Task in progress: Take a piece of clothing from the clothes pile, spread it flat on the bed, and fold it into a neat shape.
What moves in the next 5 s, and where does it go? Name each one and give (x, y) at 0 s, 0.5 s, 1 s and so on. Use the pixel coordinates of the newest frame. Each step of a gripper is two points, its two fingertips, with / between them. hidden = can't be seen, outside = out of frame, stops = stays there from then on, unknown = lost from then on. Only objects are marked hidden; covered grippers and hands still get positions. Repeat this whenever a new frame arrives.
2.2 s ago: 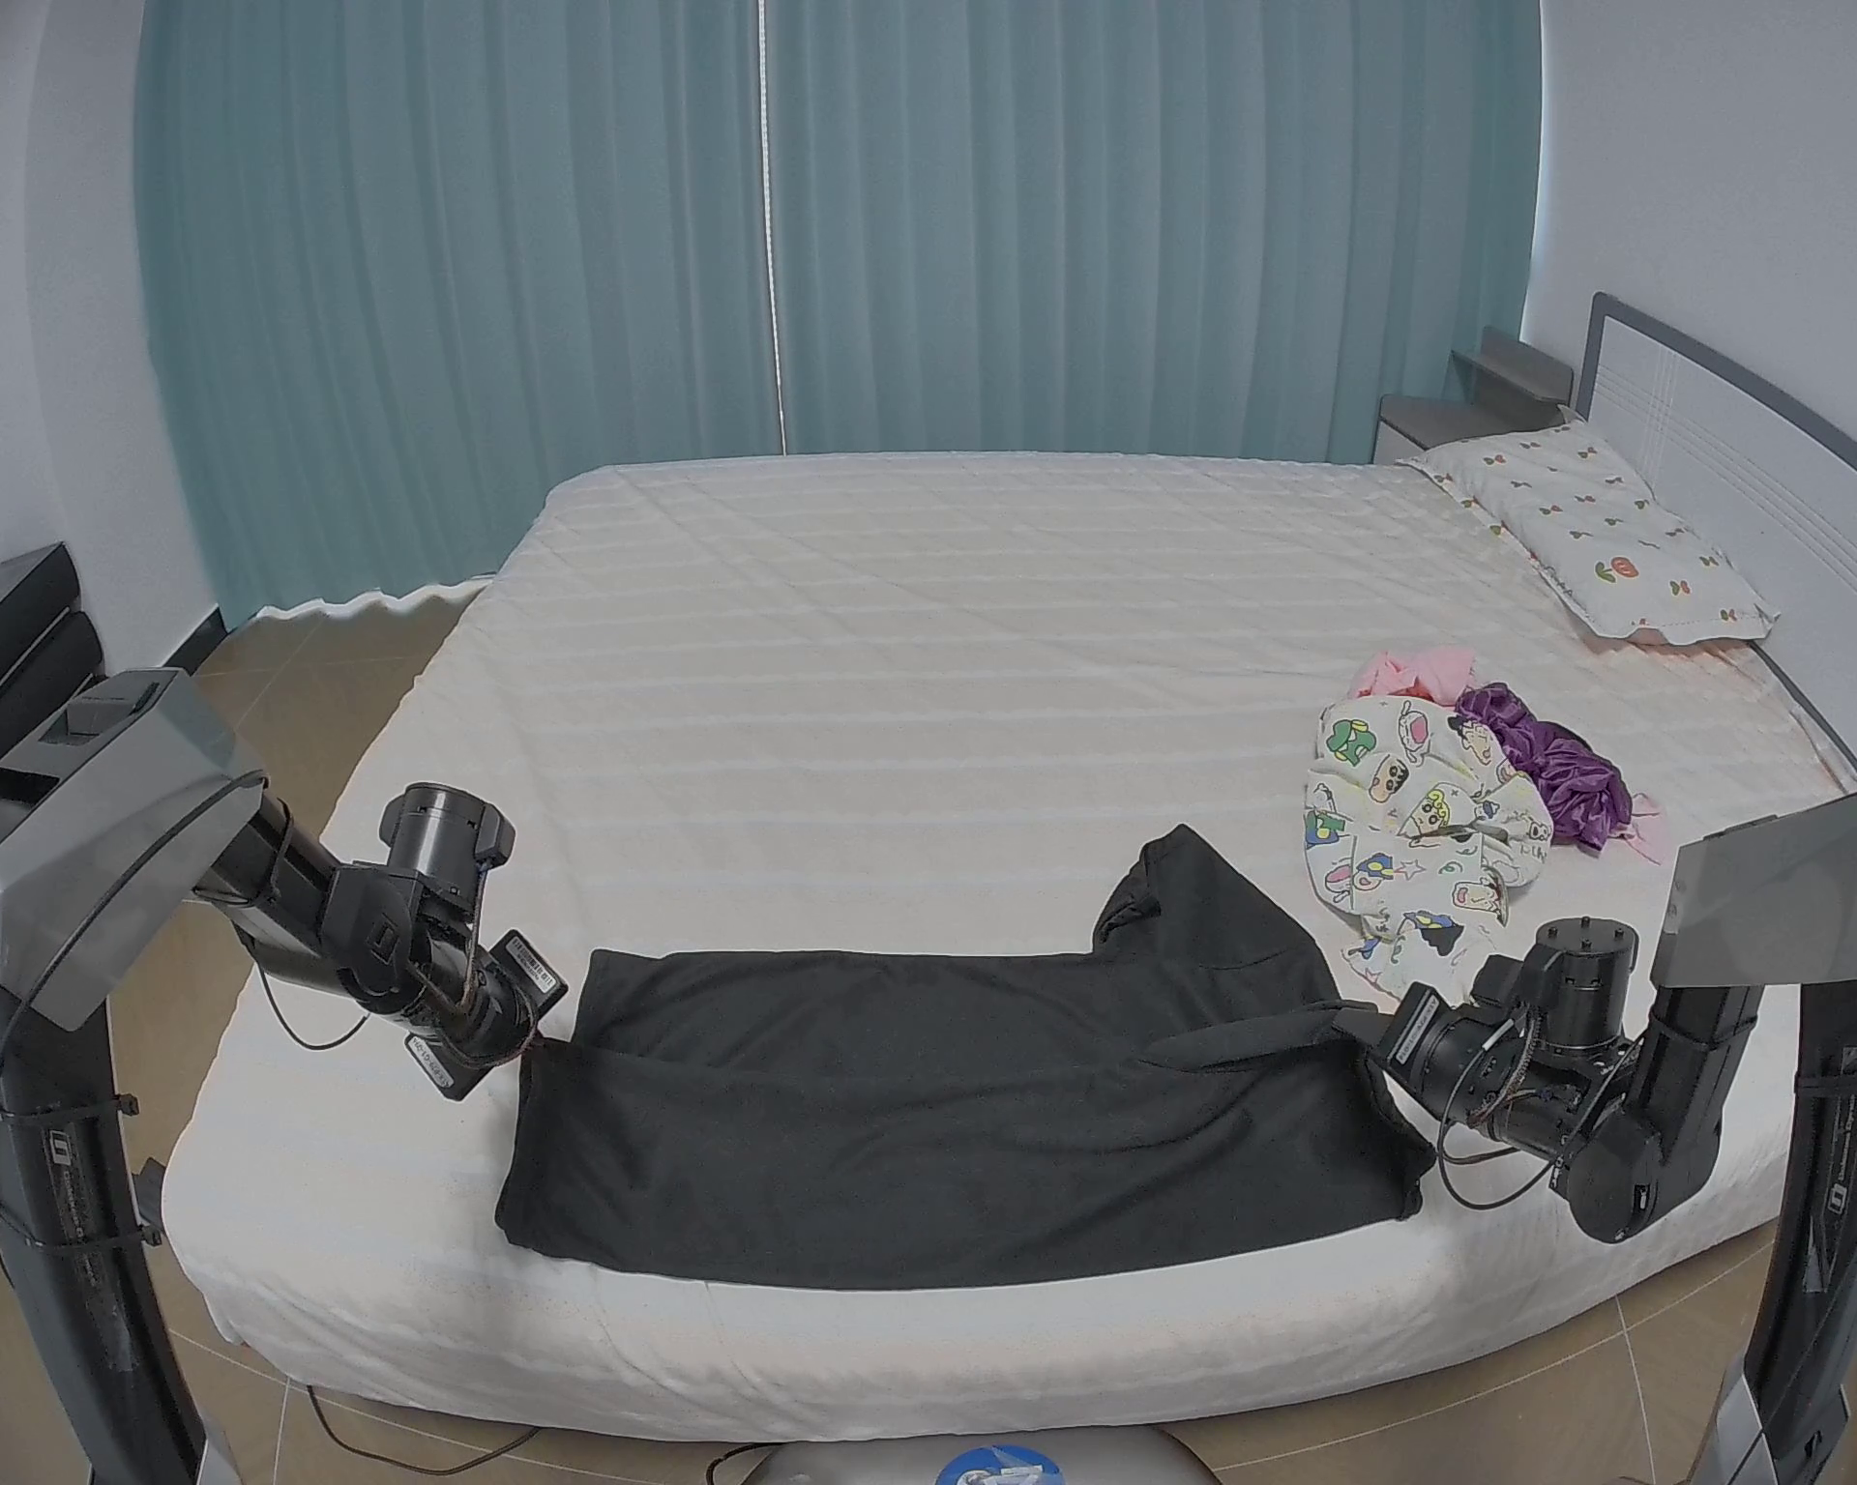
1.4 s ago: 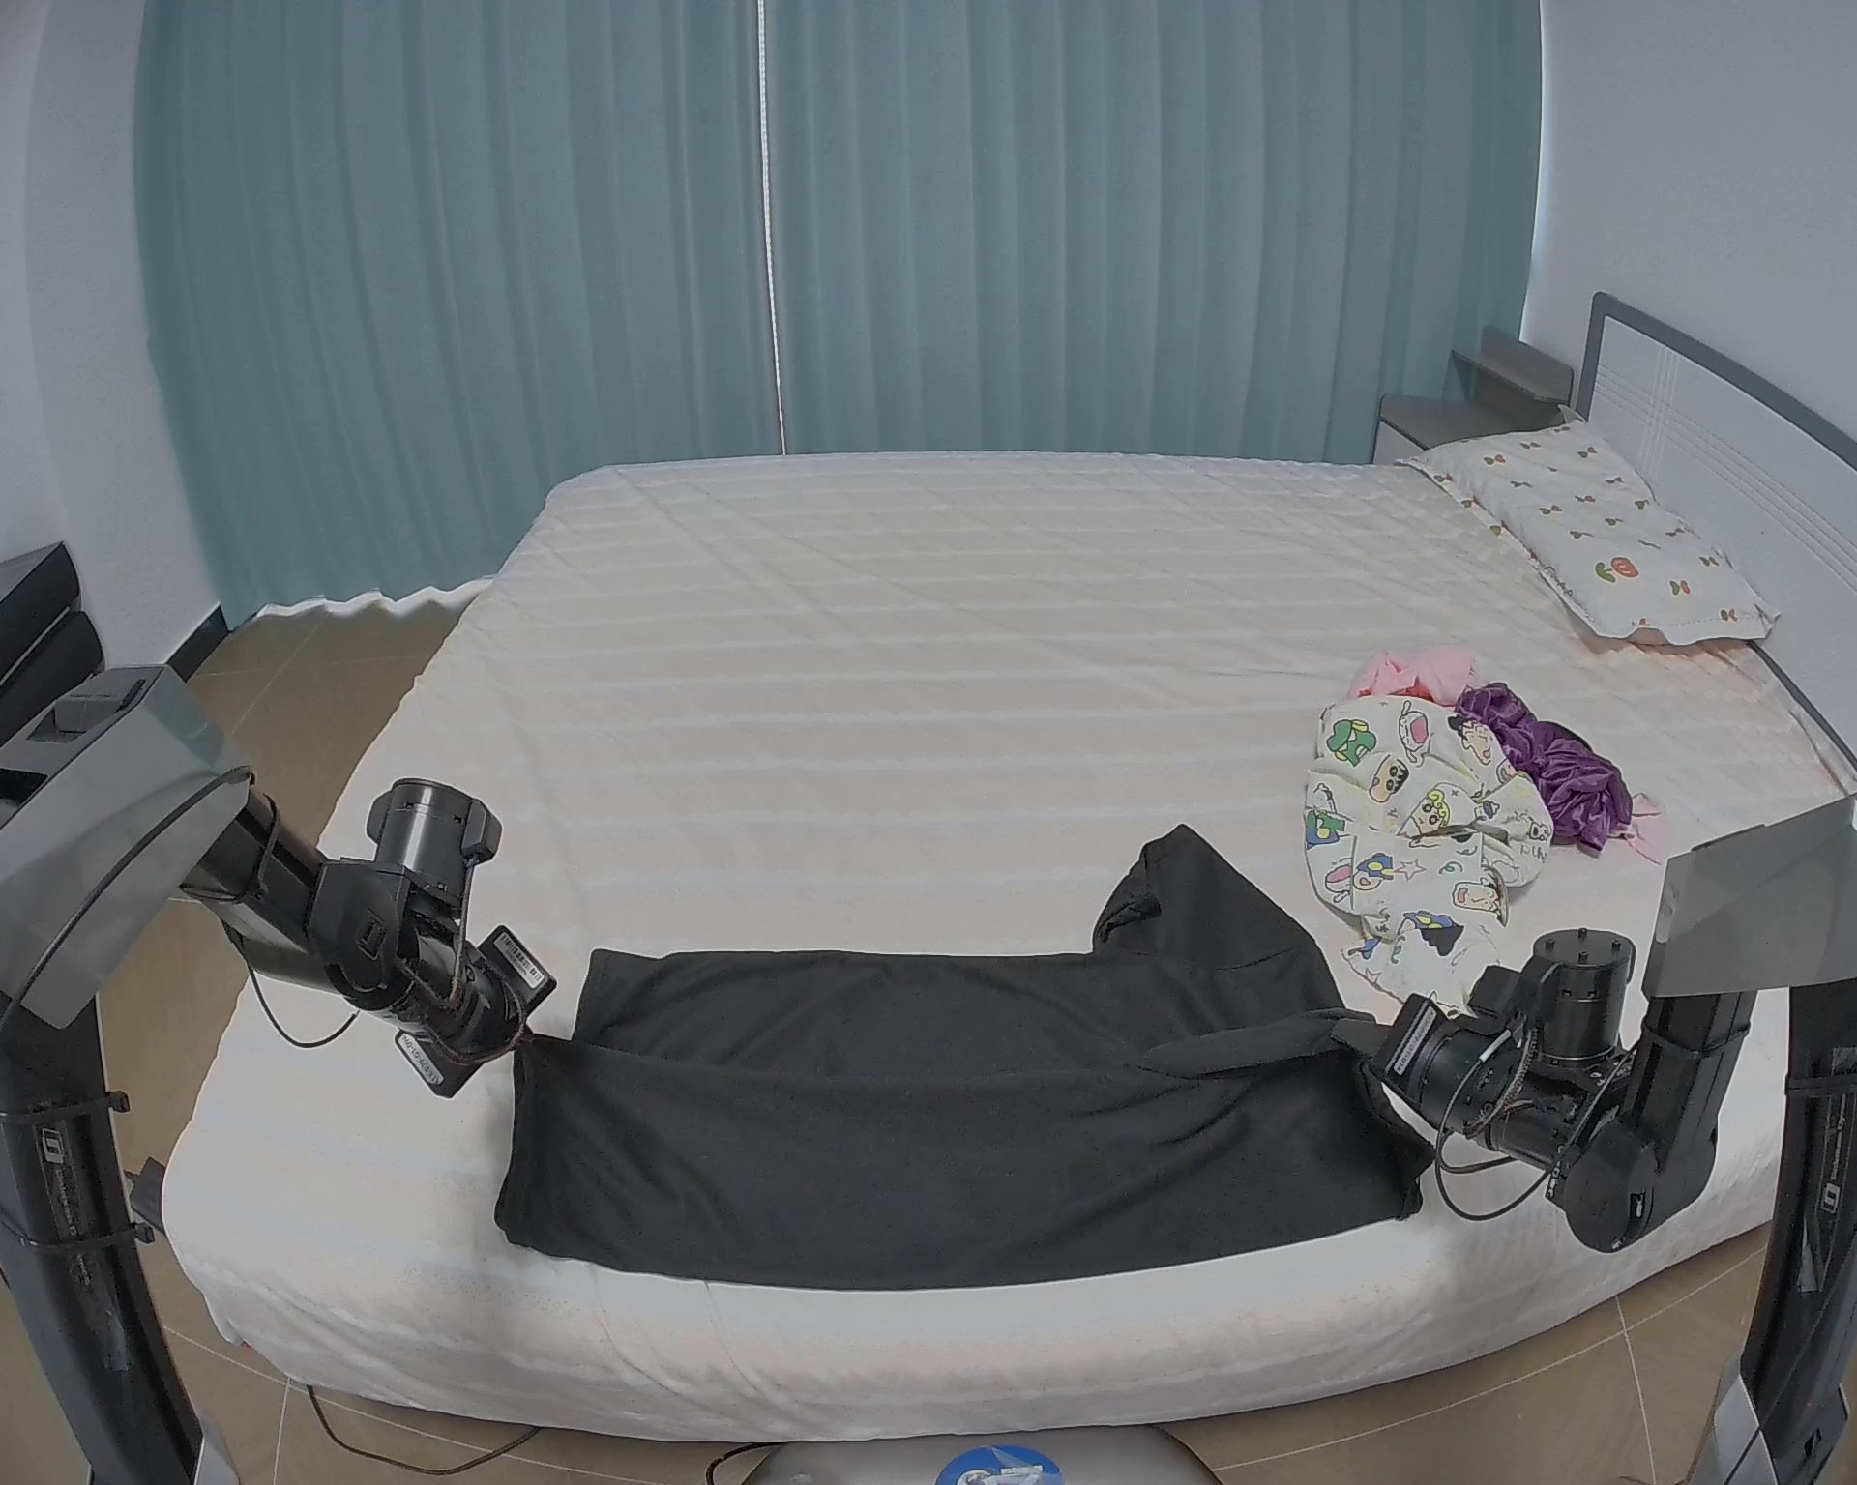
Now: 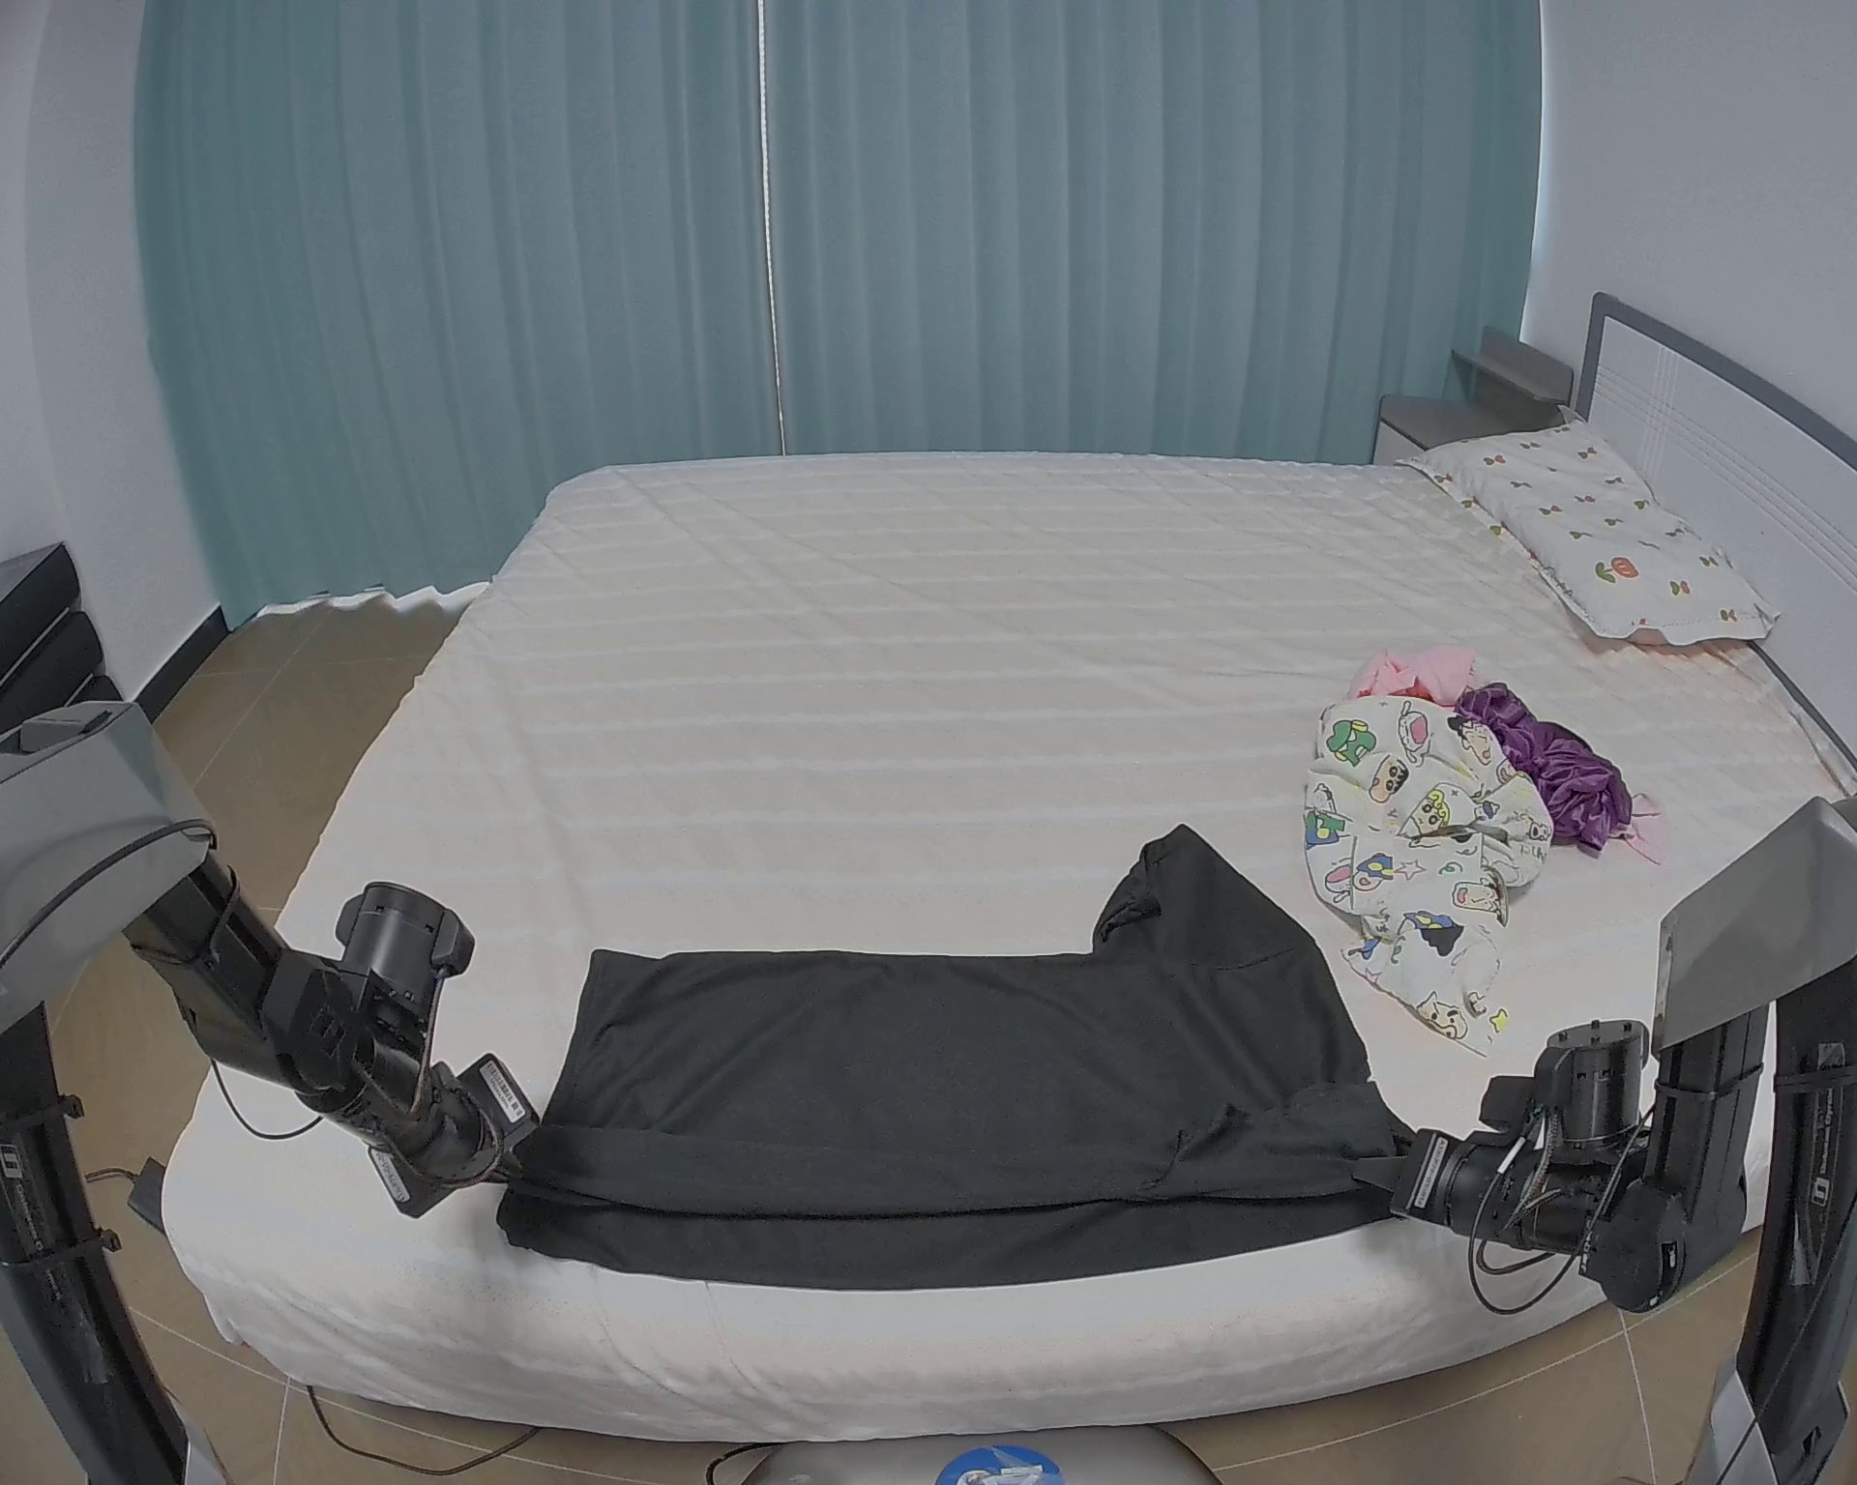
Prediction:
robot's left gripper: (510, 1178)/(516, 1174) (492, 1200)/(498, 1196) (492, 1254)/(500, 1250) (443, 1270)/(552, 1206) (484, 1192)/(567, 1087) (486, 1198)/(568, 1094) (485, 1204)/(567, 1101) (483, 1211)/(567, 1111) (453, 1256)/(557, 1188) (469, 1229)/(567, 1156) (487, 1216)/(572, 1126)
robot's right gripper: (1363, 1165)/(1368, 1166) (1379, 1172)/(1384, 1174) (1371, 1202)/(1377, 1204) (1365, 1150)/(1444, 1176) (1322, 1084)/(1401, 1113) (1290, 1104)/(1358, 1127) (1360, 1099)/(1364, 1101) (1326, 1095)/(1393, 1126) (1321, 1101)/(1394, 1136) (1331, 1086)/(1392, 1143) (1349, 1069)/(1403, 1138)

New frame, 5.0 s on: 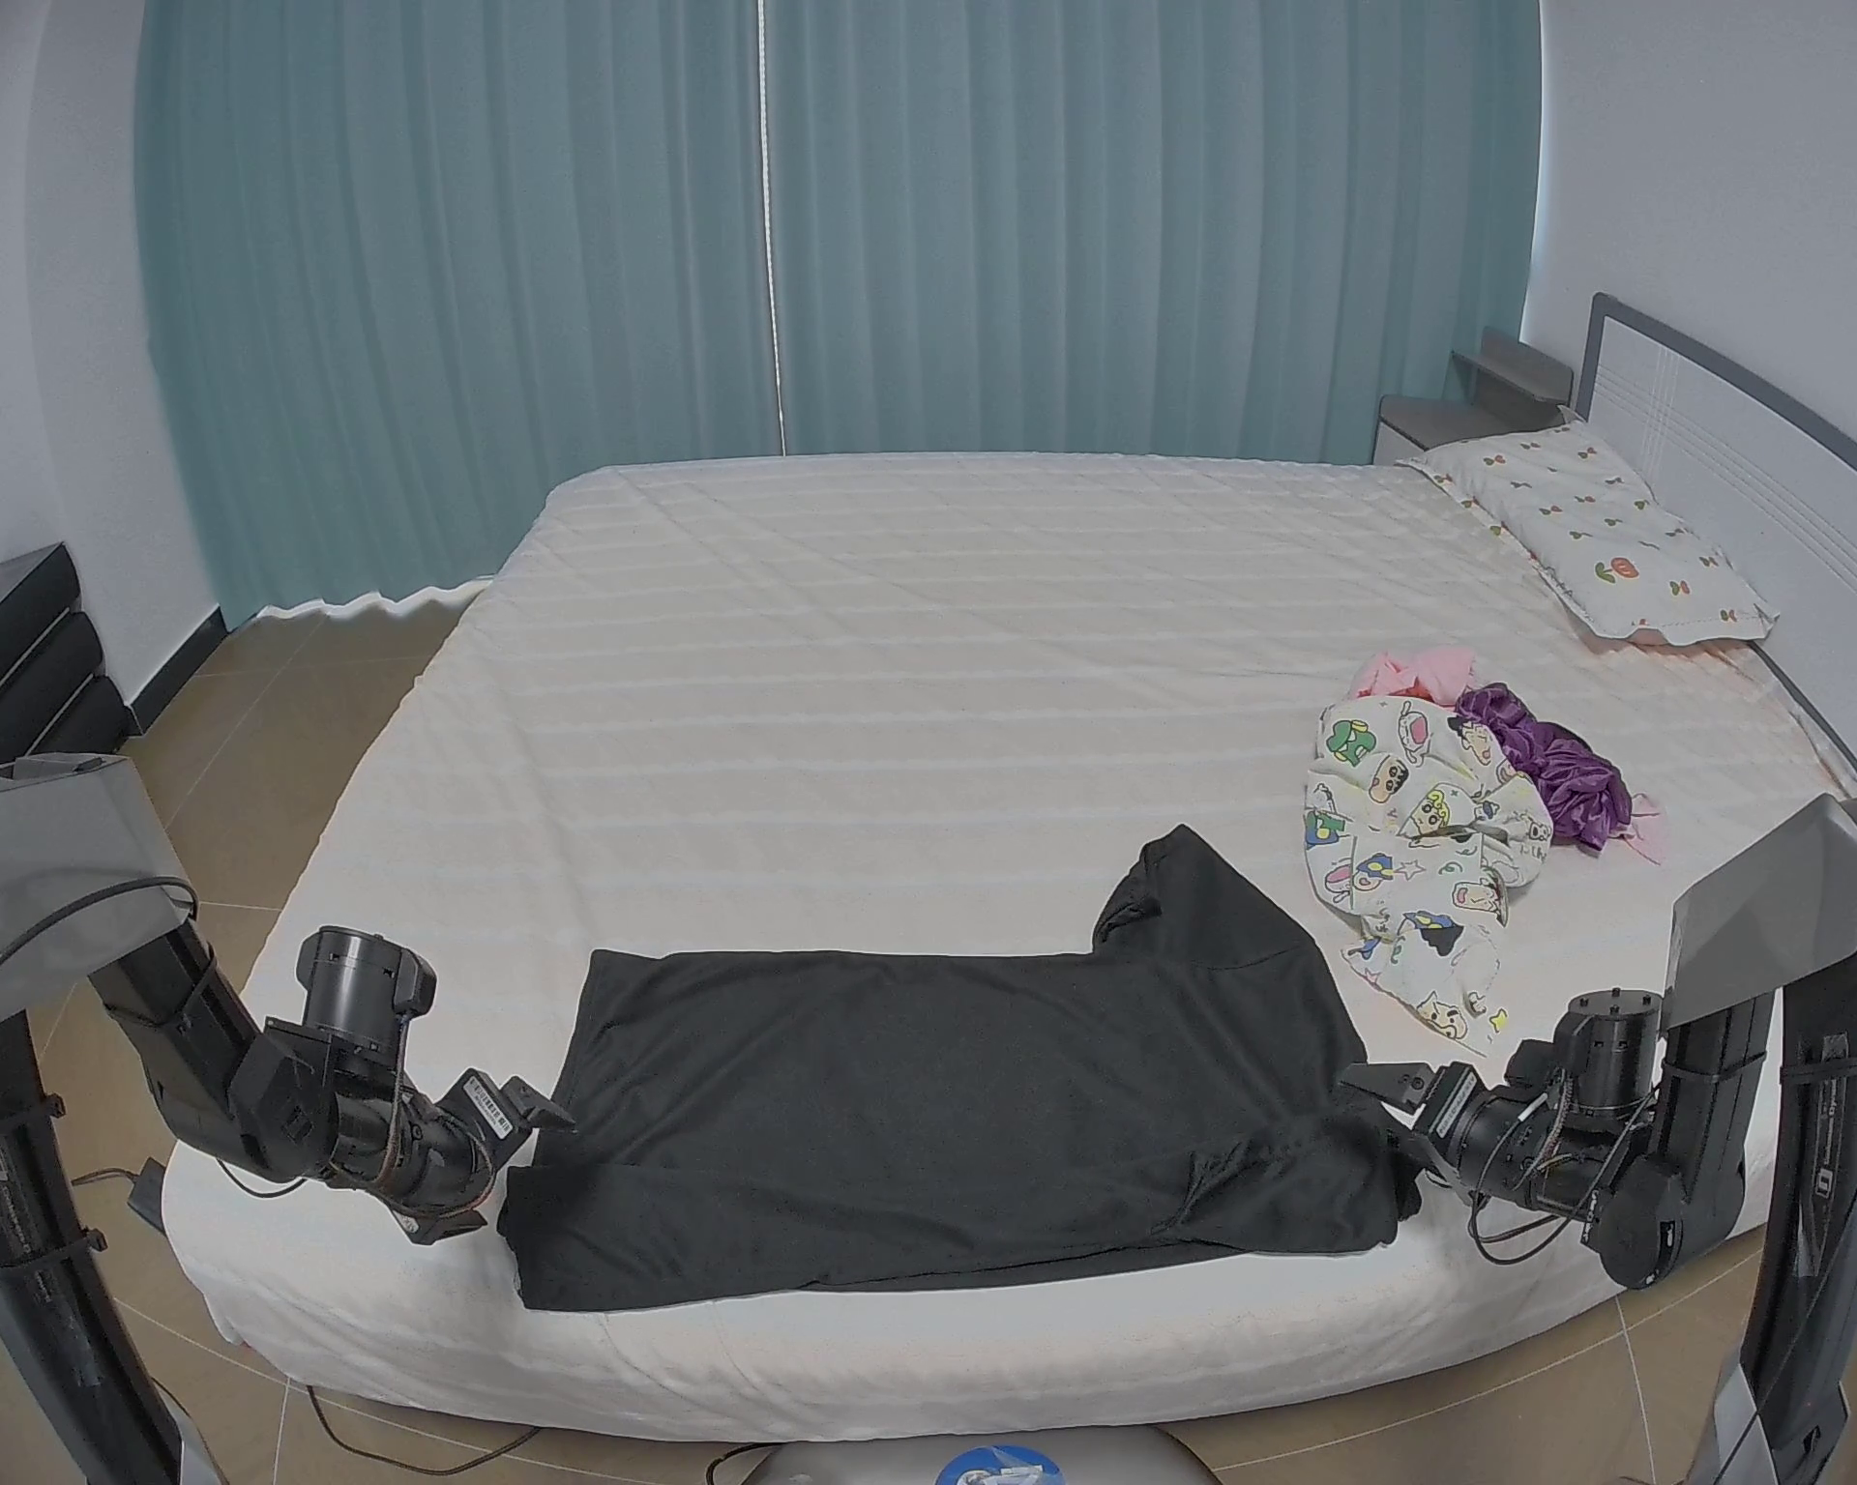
black T-shirt: (975, 1105) (976, 1120) (978, 1146) (981, 1180) (981, 1180) (981, 1180) (981, 1178) (981, 1178) stops
robot's left gripper: (487, 1216)/(572, 1126) (487, 1213)/(572, 1122) (487, 1208)/(570, 1114) (494, 1126)/(576, 1032) (534, 1038)/(628, 975) (575, 1039)/(652, 997) (610, 1024)/(616, 1020) (601, 1022)/(606, 1018) (597, 1027)/(602, 1023) (595, 1022)/(601, 1017) (564, 993)/(570, 988)
robot's right gripper: (1349, 1069)/(1403, 1138) (1346, 1070)/(1400, 1139) (1343, 1073)/(1397, 1142) (1340, 1076)/(1395, 1144) (1334, 1078)/(1391, 1145) (1323, 1077)/(1381, 1142) (1306, 993)/(1368, 1052) (1244, 913)/(1326, 953) (1227, 931)/(1310, 960) (1282, 948)/(1287, 950) (1309, 895)/(1313, 898)

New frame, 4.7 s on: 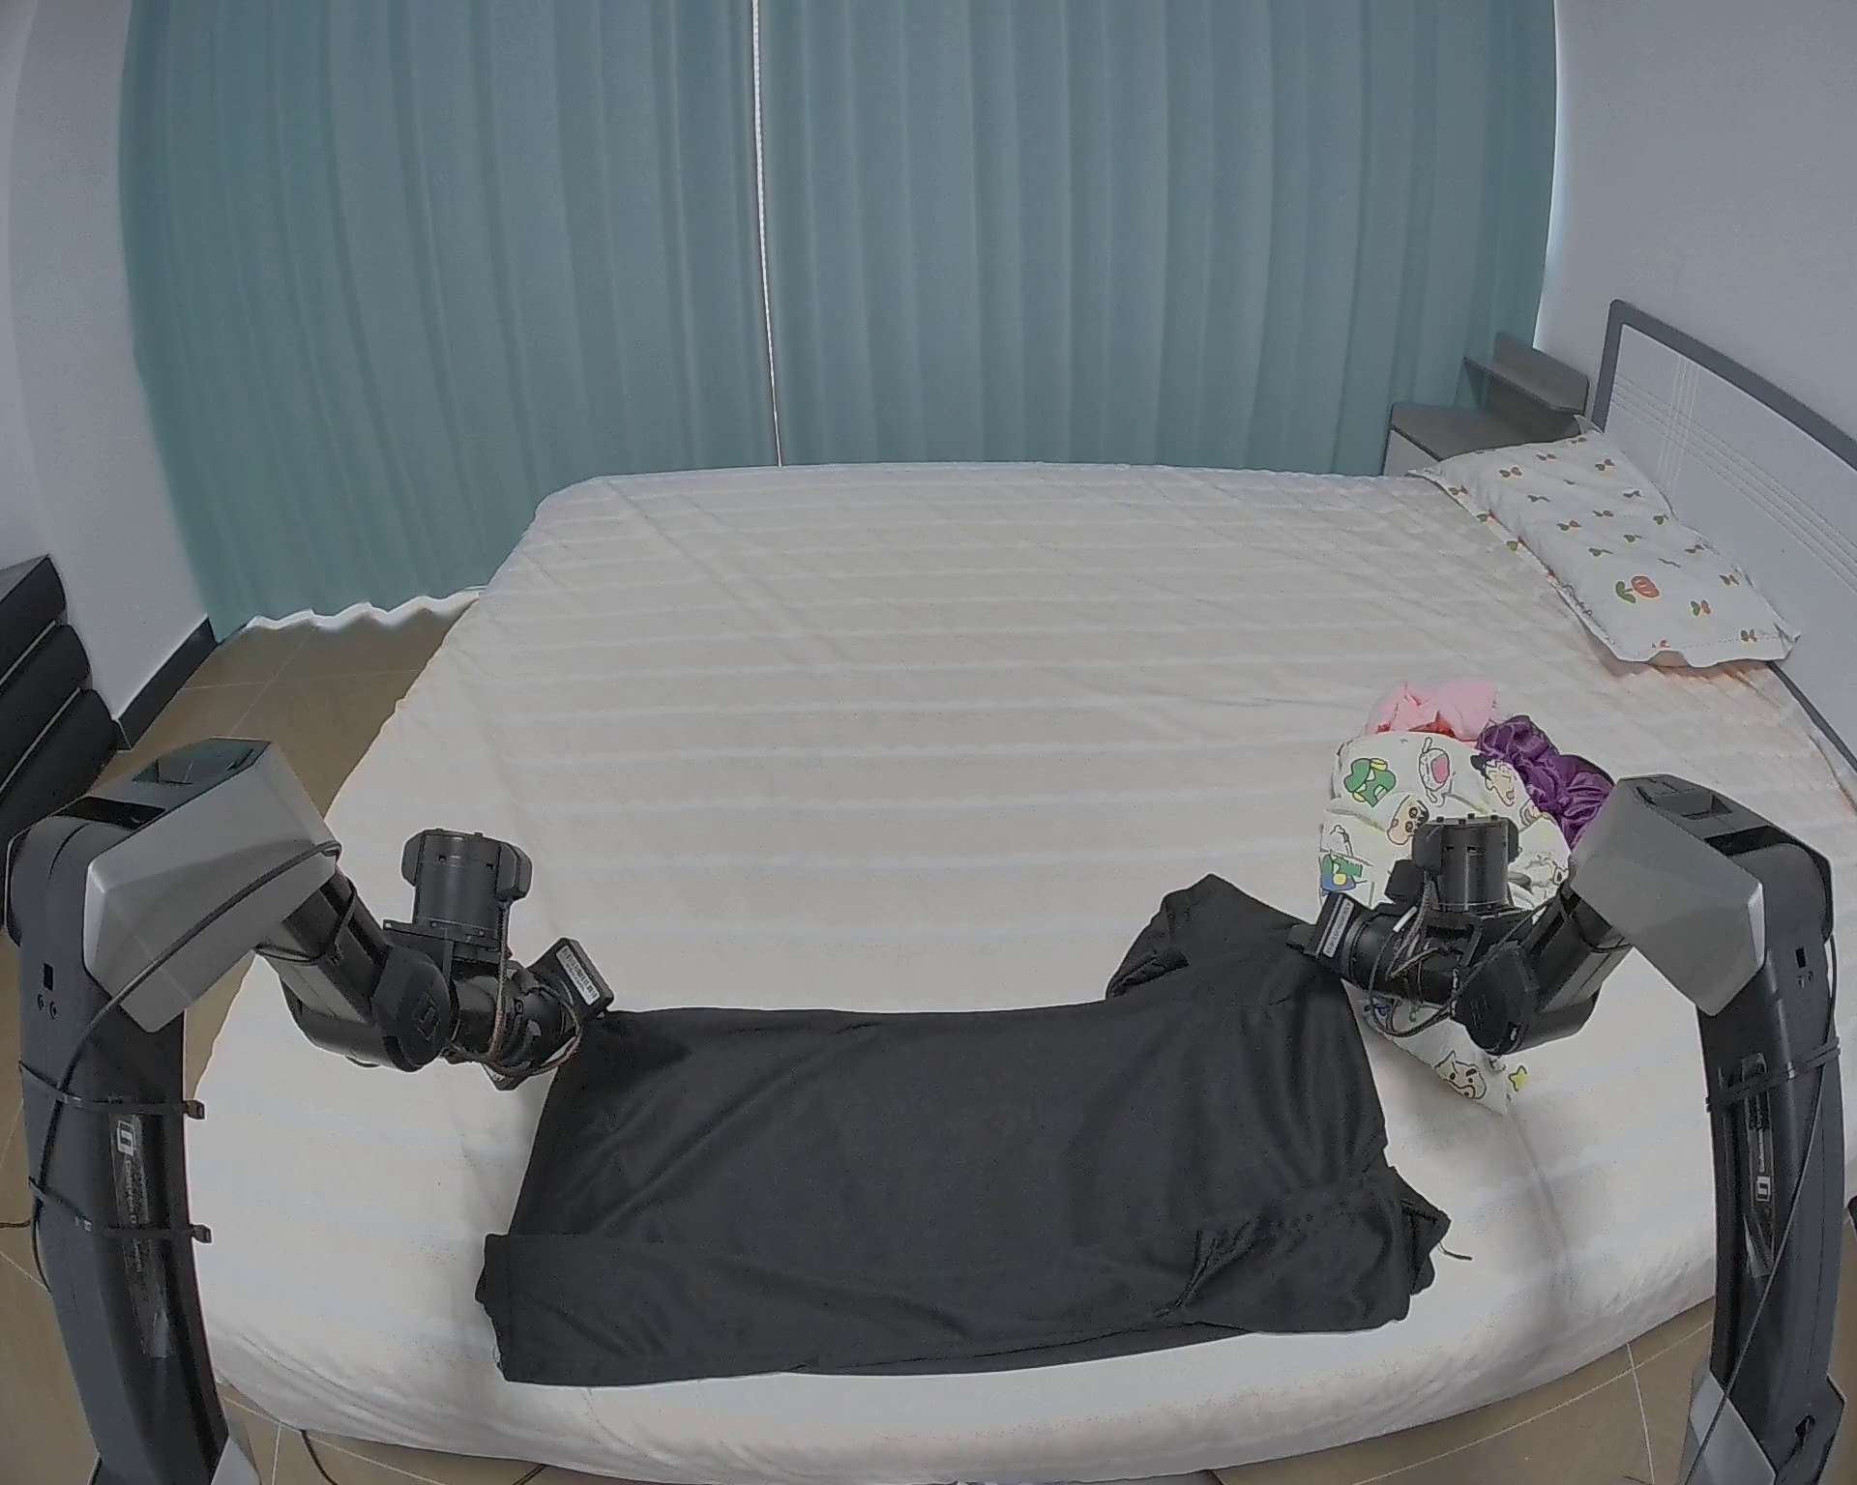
black T-shirt: (981, 1172) (969, 1160) (966, 1157) (966, 1152) (966, 1159) (966, 1184) (964, 1171) (959, 1147) (960, 1161) (960, 1203) (965, 1225)
robot's left gripper: (590, 1018)/(595, 1013) (550, 983)/(555, 978) (544, 984)/(548, 978) (532, 982)/(537, 977) (531, 984)/(536, 979) (523, 1027)/(529, 1023) (517, 1010)/(522, 1005) (527, 953)/(532, 948) (528, 991)/(532, 985) (522, 1073)/(527, 1069) (520, 1177)/(526, 1175)
robot's right gripper: (1300, 917)/(1304, 919) (1301, 899)/(1305, 901) (1295, 891)/(1298, 893) (1302, 888)/(1306, 891) (1322, 888)/(1326, 890) (1348, 943)/(1352, 946) (1355, 923)/(1359, 925) (1304, 881)/(1308, 883) (1317, 916)/(1321, 918) (1349, 1014)/(1352, 1016) (1353, 1113)/(1357, 1114)

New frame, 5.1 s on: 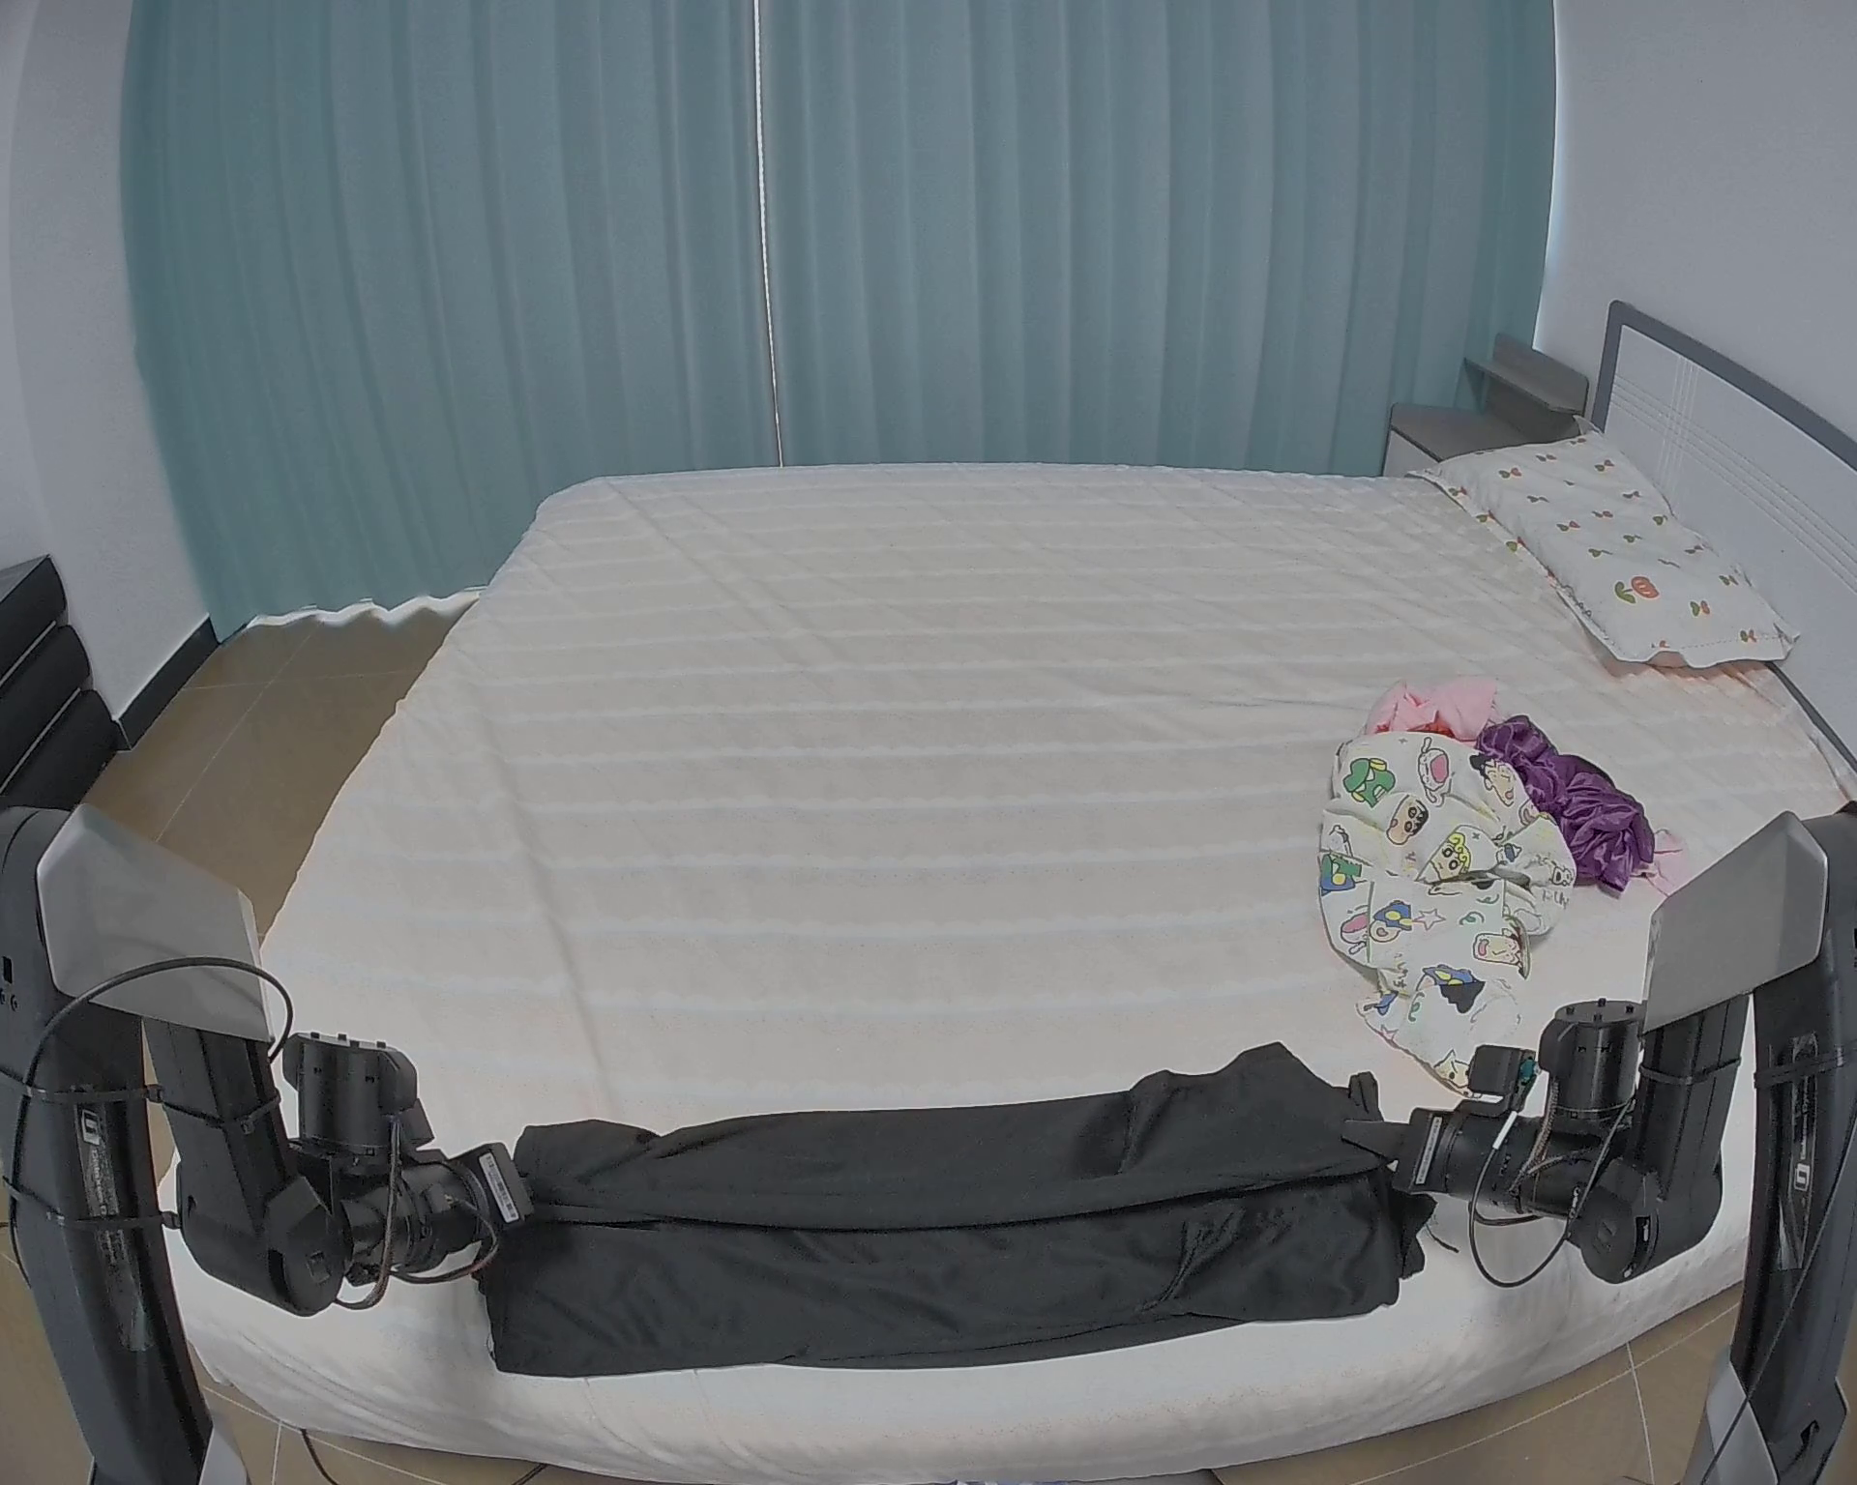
robot's left gripper: (519, 1196)/(525, 1194) (485, 1248)/(556, 1228) (432, 1226)/(524, 1169) (489, 1139)/(543, 1033) (493, 1133)/(545, 1026) (493, 1131)/(543, 1022) (486, 1140)/(538, 1032) (496, 1185)/(575, 1098) (528, 1187)/(543, 1175) (491, 1168)/(496, 1163) (483, 1173)/(488, 1168)
robot's right gripper: (1352, 1124)/(1356, 1124) (1328, 1147)/(1378, 1148) (1339, 1026)/(1403, 1055) (1264, 1026)/(1334, 1063) (1267, 1062)/(1339, 1099) (1313, 1121)/(1317, 1122) (1342, 1144)/(1347, 1145) (1312, 1130)/(1393, 1138) (1319, 1117)/(1399, 1127) stops

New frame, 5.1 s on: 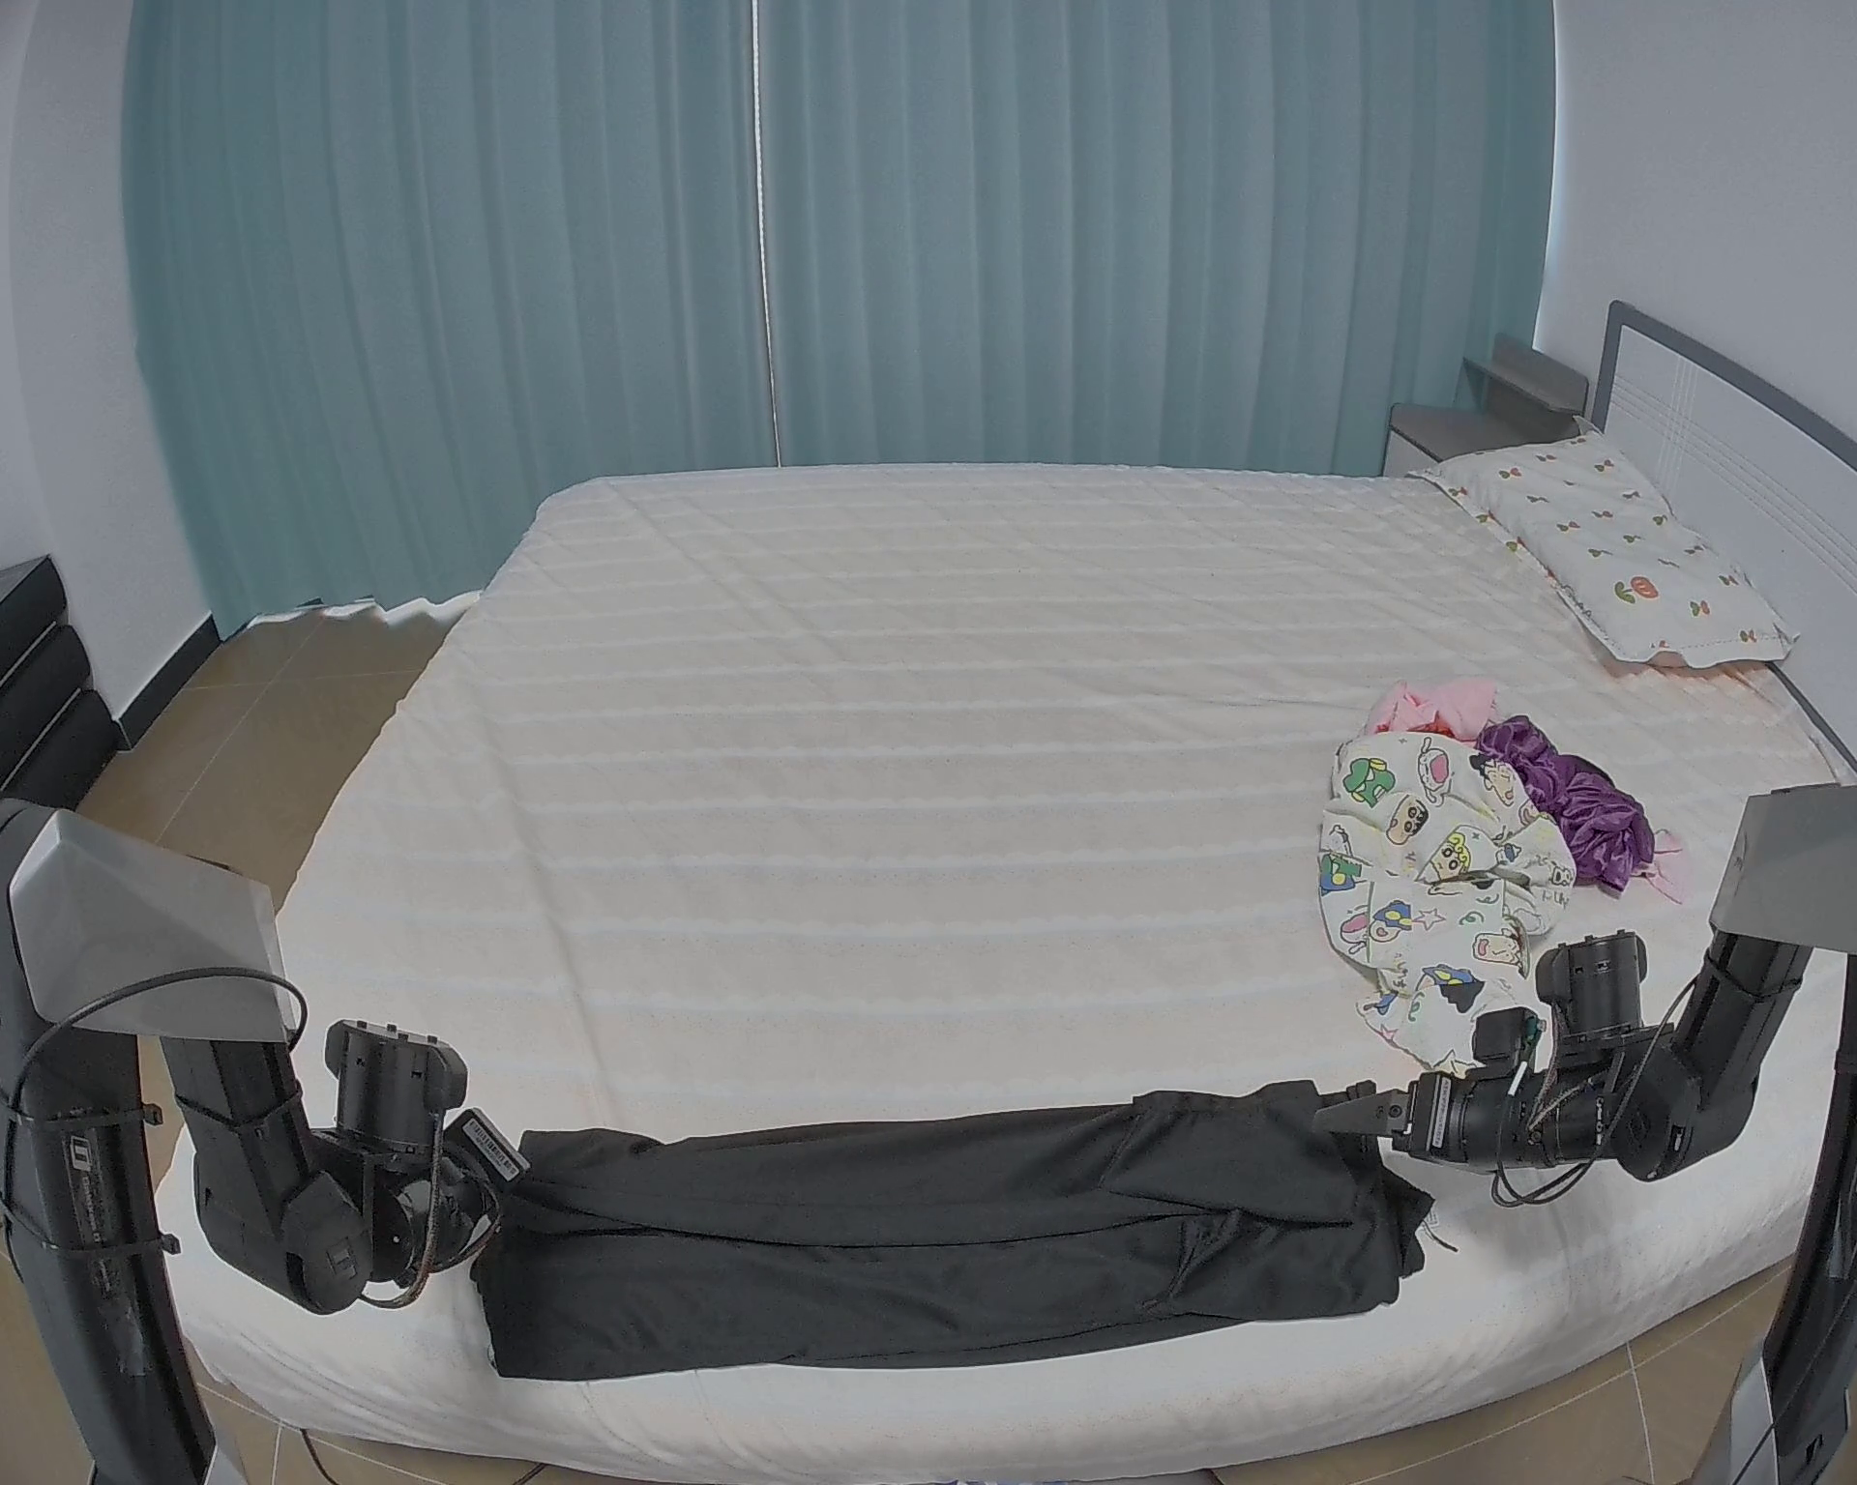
black T-shirt: (963, 1233) (963, 1233) (963, 1233) (963, 1233) (963, 1233) (963, 1233) (961, 1215) (958, 1194) (957, 1150) (955, 1172) (957, 1218)
robot's left gripper: (485, 1170)/(491, 1165) (488, 1159)/(494, 1154) (492, 1157)/(497, 1152) (495, 1156)/(500, 1151) (494, 1156)/(499, 1151) (494, 1154)/(499, 1149) (500, 1056)/(504, 1050) (487, 1034)/(491, 1028) (483, 949)/(487, 943) (479, 1033)/(483, 1028) (486, 1157)/(492, 1153)
robot's right gripper: (1320, 1111)/(1396, 1134) (1310, 1115)/(1390, 1161) (1289, 1173)/(1382, 1236) (1255, 1155)/(1344, 1230) (1248, 1144)/(1334, 1216) (1303, 1174)/(1307, 1178) (1319, 990)/(1322, 995) (1342, 972)/(1345, 977) (1334, 891)/(1337, 896) (1337, 975)/(1341, 979) (1346, 1112)/(1351, 1115)

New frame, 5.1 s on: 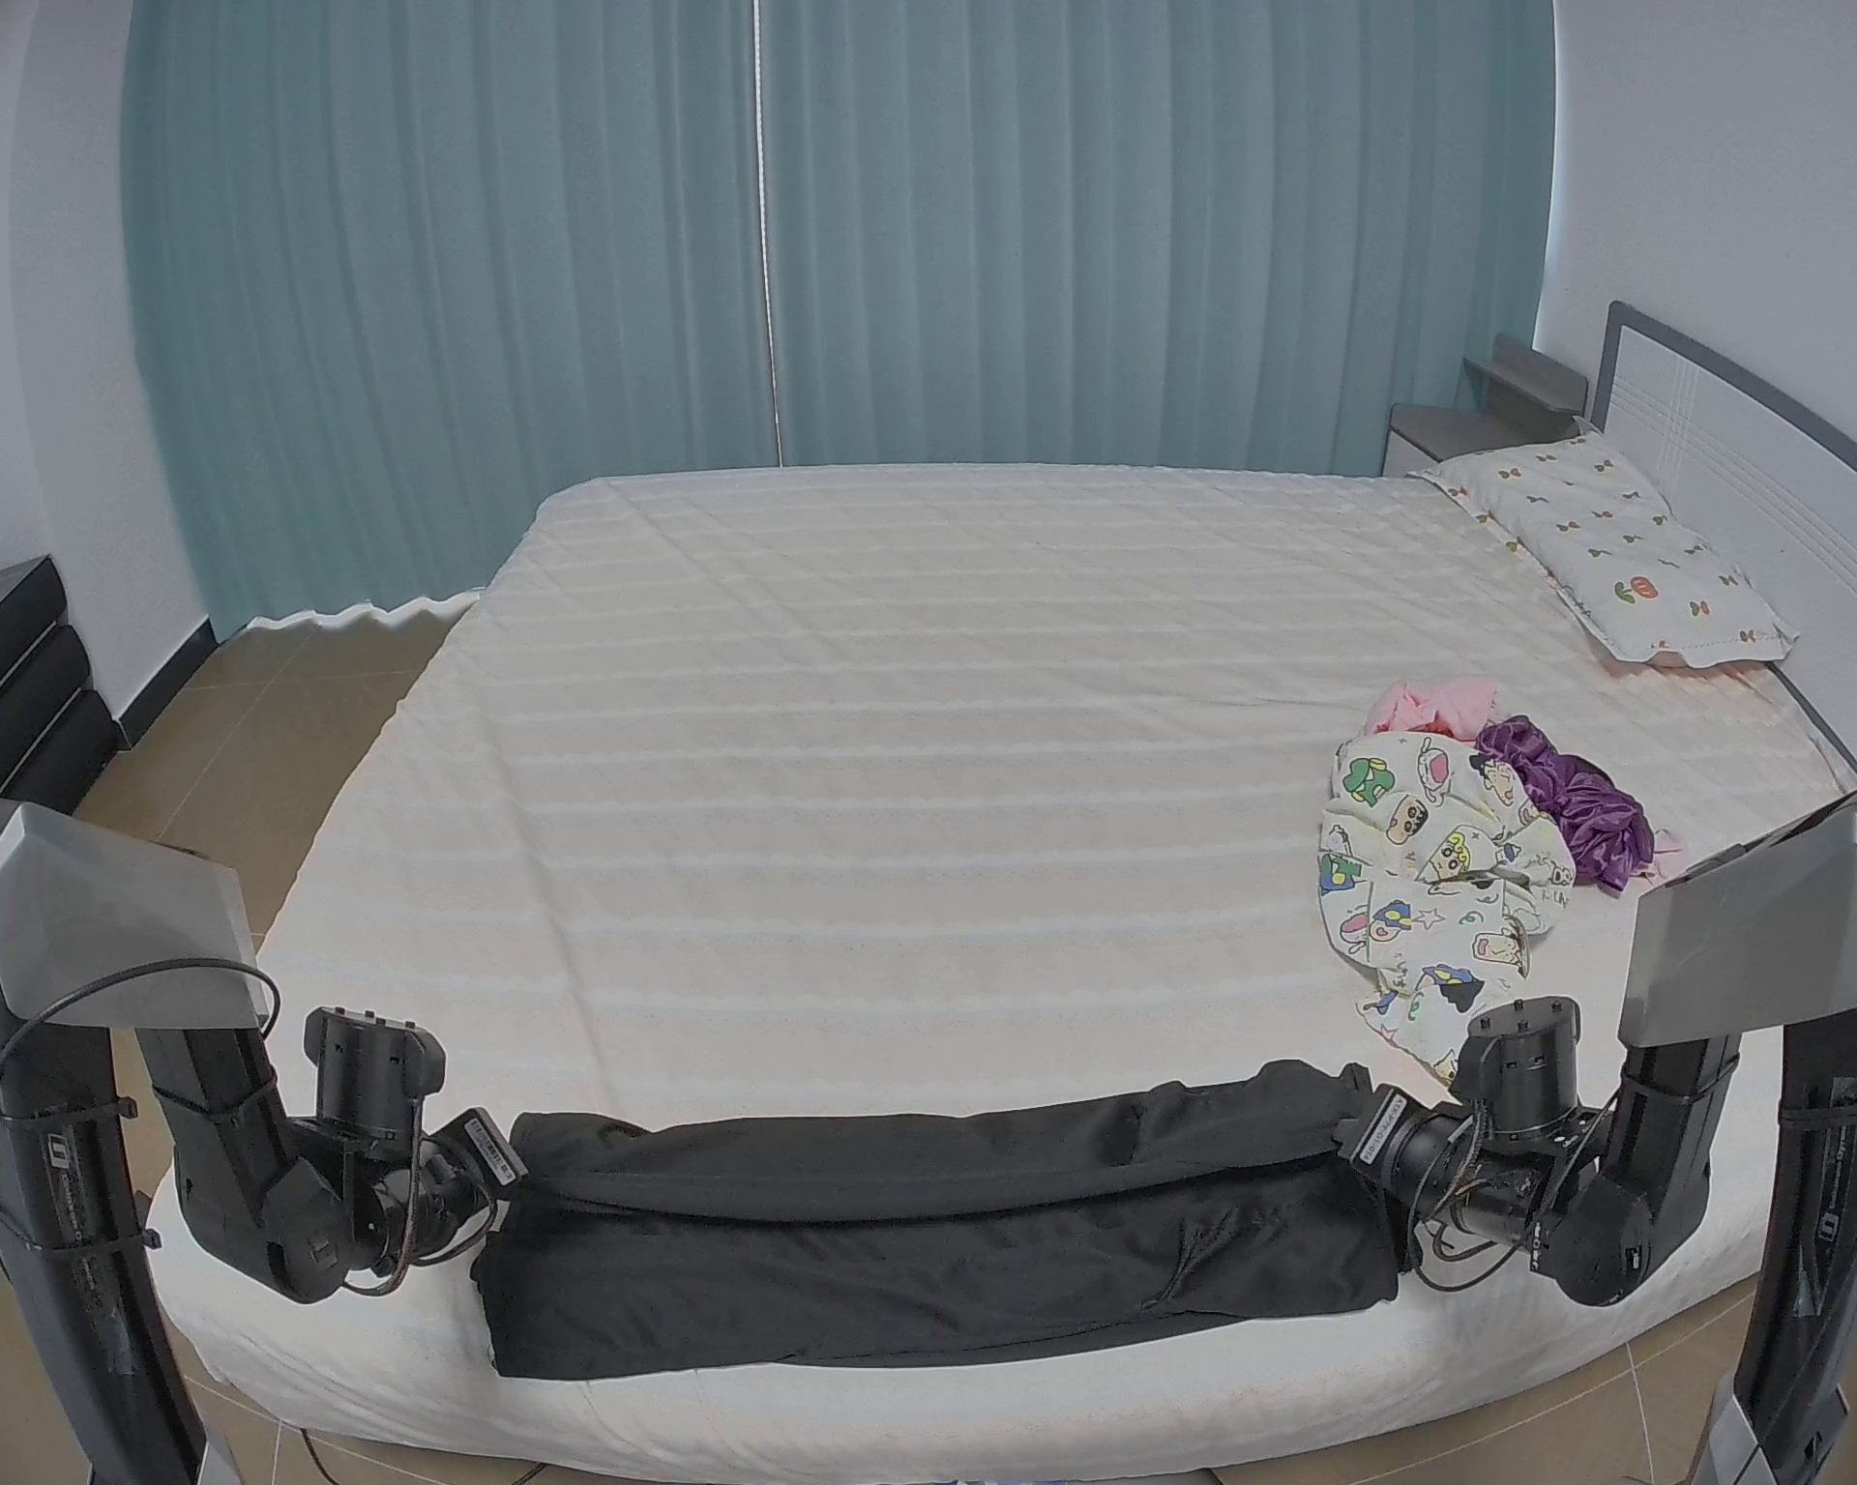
black T-shirt: (957, 1227) (960, 1230) (960, 1229) (960, 1218) (958, 1172) (957, 1184) (957, 1194) stops
robot's left gripper: (488, 1175)/(494, 1171) (497, 1238)/(504, 1234) (445, 1276)/(551, 1226) (466, 1315)/(562, 1252) (467, 1238)/(559, 1170) (468, 1243)/(558, 1172) (476, 1181)/(576, 1127) (498, 1219)/(609, 1190) (515, 1238)/(629, 1214) (568, 1226)/(578, 1224) (556, 1207)/(566, 1204)
robot's right gripper: (1345, 1127)/(1350, 1130) (1336, 1162)/(1346, 1167) (1321, 1127)/(1408, 1181) (1343, 1154)/(1417, 1217) (1339, 1159)/(1414, 1222) (1337, 1164)/(1412, 1226) (1335, 1166)/(1411, 1228) (1333, 1173)/(1409, 1234) stops

